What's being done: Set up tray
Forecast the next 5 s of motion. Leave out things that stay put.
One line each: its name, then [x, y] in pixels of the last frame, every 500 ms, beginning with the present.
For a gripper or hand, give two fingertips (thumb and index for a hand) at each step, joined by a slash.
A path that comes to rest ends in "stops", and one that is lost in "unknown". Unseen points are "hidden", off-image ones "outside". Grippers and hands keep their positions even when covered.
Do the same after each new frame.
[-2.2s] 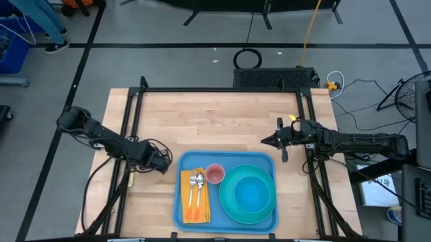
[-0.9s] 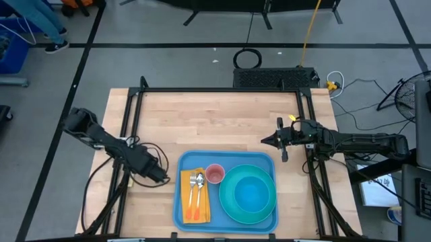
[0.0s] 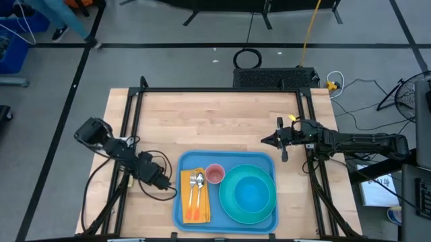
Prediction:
robot's left gripper: [129, 171]/[134, 173] [129, 176]/[134, 178] [133, 175]/[134, 175] [139, 174]/[139, 175] [154, 176]/[155, 176] [149, 176]/[149, 177] [134, 181]/[134, 181] [127, 181]/[127, 181] [131, 182]/[131, 183] [133, 181]/[133, 182] [136, 179]/[136, 179]

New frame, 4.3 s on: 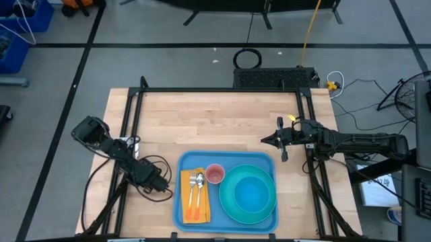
white-handled table knife: [136, 159] [137, 159] [138, 158] [139, 158] [139, 158] [139, 158] [139, 158] [139, 158] [140, 158] [141, 156] [144, 154]
human hand: outside outside outside outside outside outside outside outside [185, 17]/[187, 22] [112, 63]/[109, 70] [64, 94]/[57, 101]
robot's left gripper: [132, 182]/[132, 182] [134, 180]/[134, 180] [143, 174]/[144, 175] [147, 175]/[147, 175] [164, 170]/[164, 170] [150, 157]/[152, 158] [148, 161]/[150, 161] [147, 157]/[149, 157] [149, 165]/[153, 163] [140, 164]/[154, 160] [144, 164]/[153, 162]

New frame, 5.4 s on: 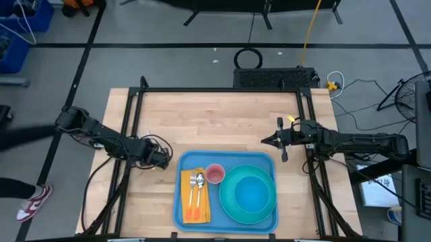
white-handled table knife: [151, 151] [165, 147] [182, 159] [192, 181] [195, 192] [191, 193] [188, 195] stops
robot's left gripper: [149, 163]/[152, 163] [160, 158]/[163, 157] [179, 169]/[183, 170] [194, 196]/[197, 196] [193, 208]/[197, 207] [186, 206]/[190, 206] [184, 211]/[188, 211] [181, 211]/[185, 211] [182, 210]/[186, 210] stops

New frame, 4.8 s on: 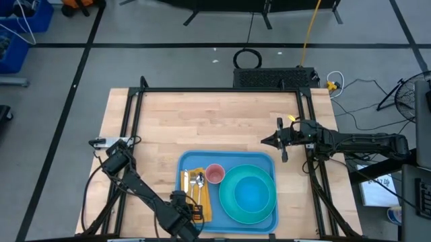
robot's left gripper: [181, 209]/[189, 210] [185, 207]/[191, 212] [191, 178]/[191, 179] [178, 151]/[178, 151] [185, 144]/[185, 144] [174, 141]/[174, 141] [175, 137]/[175, 137] [172, 139]/[172, 139] [170, 143]/[170, 143] [172, 147]/[172, 147] [172, 146]/[172, 146]

